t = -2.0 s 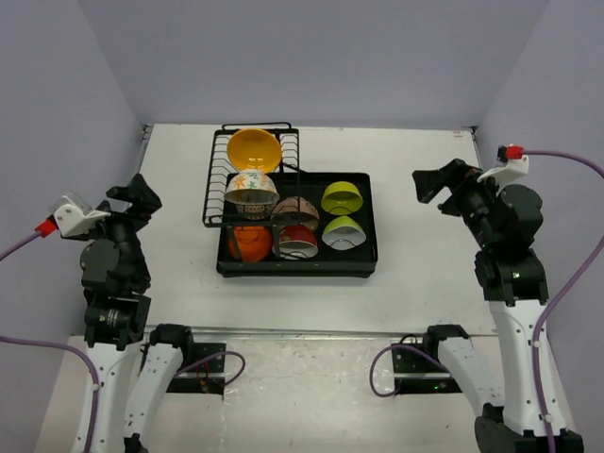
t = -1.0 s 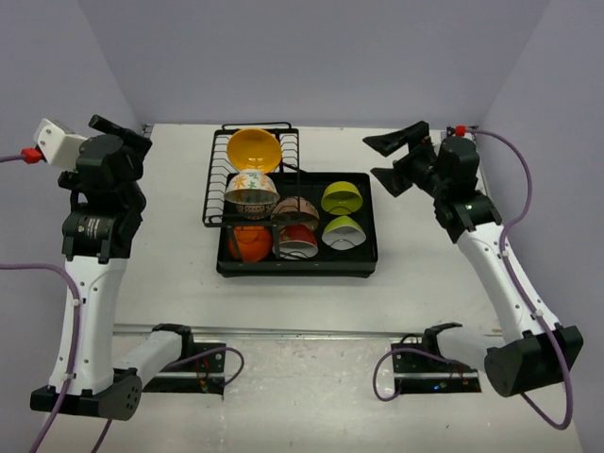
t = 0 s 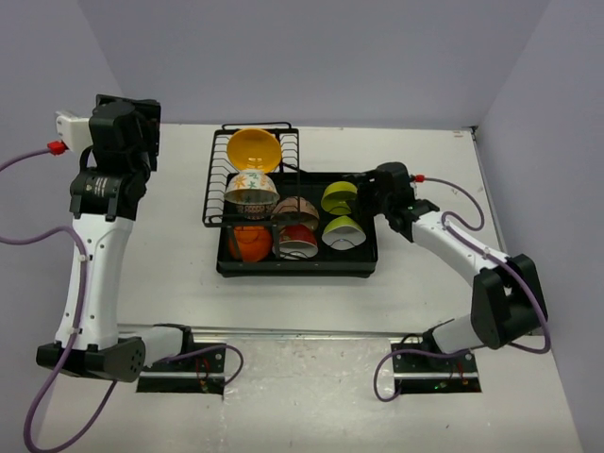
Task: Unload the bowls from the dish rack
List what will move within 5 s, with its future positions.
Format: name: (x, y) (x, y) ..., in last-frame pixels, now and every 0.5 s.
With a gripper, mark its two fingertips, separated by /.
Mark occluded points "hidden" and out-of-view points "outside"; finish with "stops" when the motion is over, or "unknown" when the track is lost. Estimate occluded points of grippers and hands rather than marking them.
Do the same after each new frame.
lime green bowl: (342, 198) (342, 198) (341, 195) (338, 183) (351, 156) (422, 169) (446, 221) (464, 232) (465, 243) stops
robot's left gripper: (150, 141)/(151, 101) (149, 131)/(151, 92) (149, 128)/(152, 92) (162, 126)/(169, 91) (174, 129)/(184, 98) (199, 118)/(207, 89) (222, 127)/(226, 96) (226, 139)/(232, 110) (245, 148)/(253, 122) (242, 156)/(248, 129) (247, 151)/(251, 126)
robot's right gripper: (345, 177)/(348, 200) (342, 180)/(343, 193) (337, 181)/(337, 182) (333, 179)/(333, 180) (340, 138)/(340, 138) (419, 147)/(419, 147) (430, 210)/(431, 210) (451, 223)/(451, 224) (450, 232)/(455, 235) (445, 216)/(459, 228) (433, 183)/(449, 197)

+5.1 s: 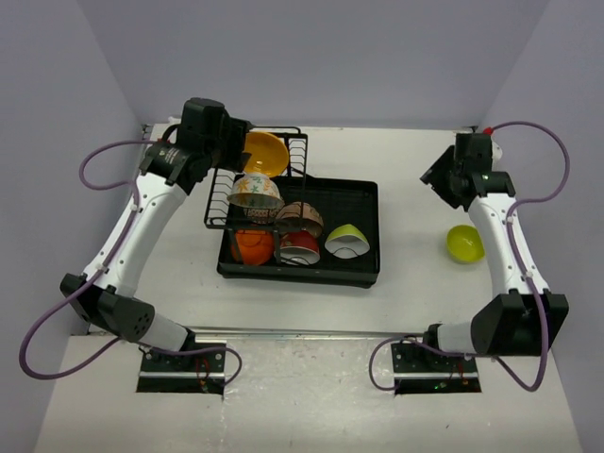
yellow bowl: (261, 155) (261, 155) (261, 155) (261, 154) (258, 145) (233, 126) (197, 105) (157, 150) (151, 198) (154, 206) (151, 212)
robot's left gripper: (249, 152)/(252, 127) (254, 144)/(254, 129) (261, 131)/(260, 131) (260, 134)/(260, 133) (256, 133)/(256, 133) (255, 101)/(255, 101) (213, 70)/(213, 69) (159, 150)/(159, 150) (163, 185)/(163, 185) (171, 198)/(171, 198) (164, 210)/(164, 210)
robot's right gripper: (426, 180)/(442, 194) (408, 183)/(426, 196) (410, 190)/(427, 202) (408, 194)/(426, 205) (408, 193)/(426, 203) (401, 191)/(420, 201) (370, 160)/(390, 172) (350, 184)/(366, 200) (359, 217)/(364, 232) (348, 221)/(353, 236) (342, 225)/(348, 240)

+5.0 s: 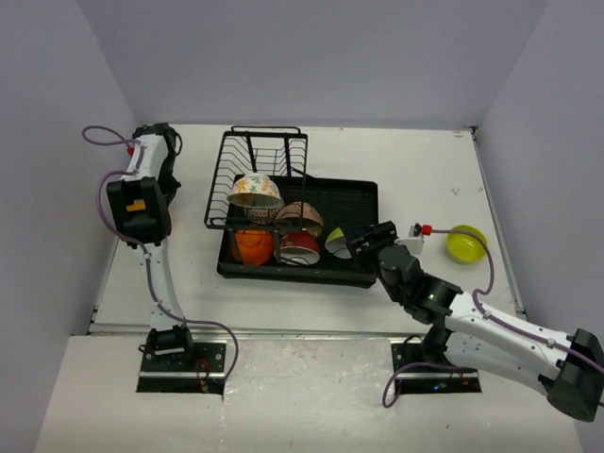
green bowl with white inside: (347, 242) (347, 242) (347, 242) (347, 241) (345, 240) (343, 235) (346, 223) (385, 176) (453, 190) (476, 215) (476, 231)
robot's left gripper: (164, 210)/(164, 210) (169, 206)/(180, 200) (174, 198)/(185, 189) (177, 181)/(186, 171) (176, 173)/(186, 162) (179, 165)/(188, 152) (180, 160)/(189, 145) (169, 137)/(179, 122) (179, 117)/(195, 100) (175, 107)/(193, 89) (186, 111)/(204, 94)
robot's right gripper: (341, 226)/(347, 241) (349, 232)/(353, 249) (349, 232)/(353, 249) (345, 228)/(348, 238) (339, 225)/(339, 228) (333, 223)/(334, 224) (331, 218)/(332, 219) (381, 152)/(382, 153) (446, 197)/(447, 197) (460, 202)/(460, 202) (458, 228)/(459, 228)

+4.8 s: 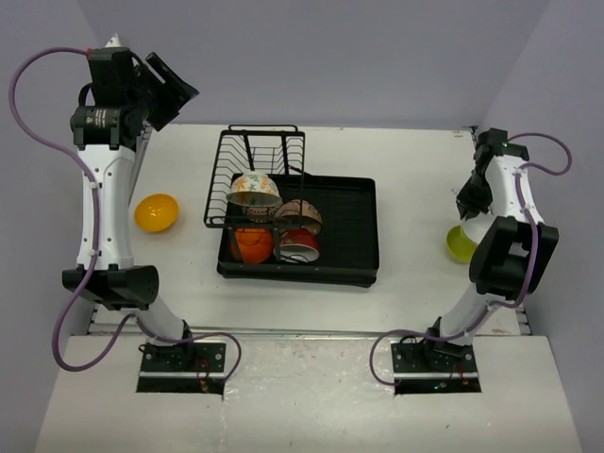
green bowl with white inside: (481, 226) (471, 237) (468, 237) (466, 236) (464, 236) (464, 236) (464, 236) (464, 236) (464, 236) (464, 236) hidden
robot's left gripper: (178, 109)/(196, 91) (188, 117)/(206, 100) (181, 130)/(201, 114) (186, 140)/(205, 126) (174, 195)/(168, 173) (177, 173)/(167, 146) (196, 191)/(196, 170) (254, 180)/(259, 161) (246, 183)/(248, 162) (246, 207)/(250, 186) (249, 205)/(251, 185)
robot's right gripper: (464, 219)/(465, 219) (454, 229)/(455, 230) (452, 228)/(460, 232) (457, 201)/(473, 210) (401, 162)/(419, 175) (370, 156)/(384, 171) (358, 160)/(370, 176) (357, 166)/(370, 180) (357, 171)/(370, 185) (359, 172)/(372, 186) (361, 174)/(373, 188)

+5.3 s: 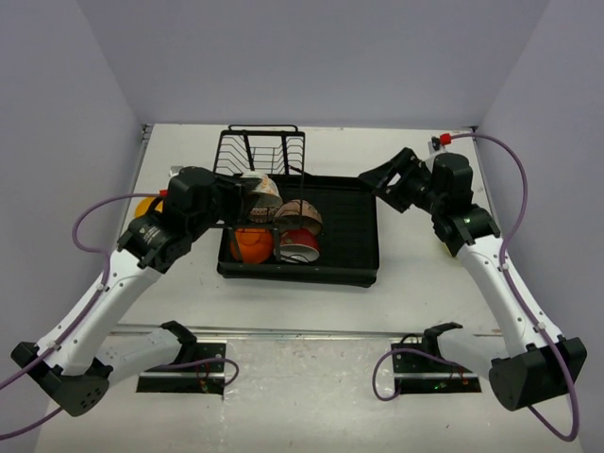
white floral bowl: (254, 190) (254, 190) (254, 190) (254, 182) (244, 148) (216, 116) (142, 200) (141, 251) (136, 274) (131, 275) (126, 272)
robot's left gripper: (257, 193)/(258, 179) (258, 179)/(258, 179) (255, 189)/(255, 189) (259, 181)/(259, 180) (261, 158)/(261, 157) (230, 96)/(231, 96) (157, 185)/(157, 185) (161, 237)/(161, 236) (148, 259)/(148, 259) (144, 263)/(145, 263) (139, 258)/(139, 258)
robot's right gripper: (361, 175)/(374, 189) (361, 177)/(374, 189) (359, 185)/(373, 197) (350, 185)/(361, 198) (344, 178)/(351, 195) (324, 183)/(328, 203) (324, 192)/(325, 212) (317, 203)/(317, 221) (307, 209)/(306, 224) (302, 204)/(301, 219) (294, 208)/(295, 223)

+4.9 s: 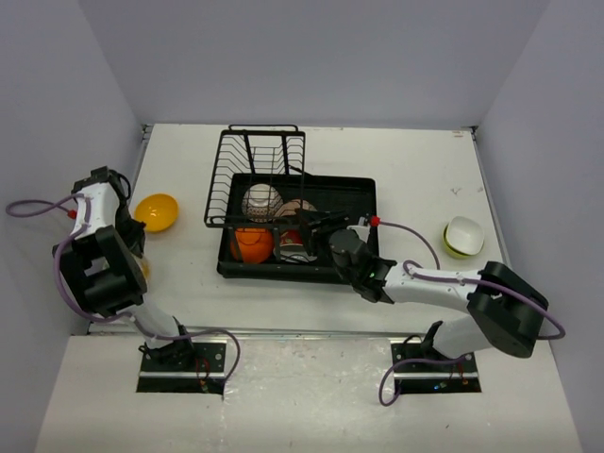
brown patterned bowl: (298, 218) (298, 218) (298, 218) (298, 218) (297, 218) (298, 216) (299, 216) (304, 214) (309, 201) (314, 187) (332, 159)
robot's left gripper: (139, 256)/(139, 256) (140, 263)/(141, 262) (135, 265)/(145, 254) (139, 263)/(152, 250) (141, 261)/(154, 247) (141, 259)/(154, 244) (142, 258)/(156, 242) (145, 258)/(161, 238) (145, 259)/(162, 236) (150, 253)/(166, 228) (151, 245)/(165, 218)
robot's right gripper: (296, 210)/(297, 225) (298, 206)/(298, 221) (298, 203)/(298, 218) (299, 209)/(301, 221) (303, 208)/(305, 218) (296, 207)/(296, 207) (300, 209)/(300, 209) (310, 209)/(310, 209) (313, 199)/(313, 199) (319, 175)/(319, 176) (330, 145)/(330, 145)

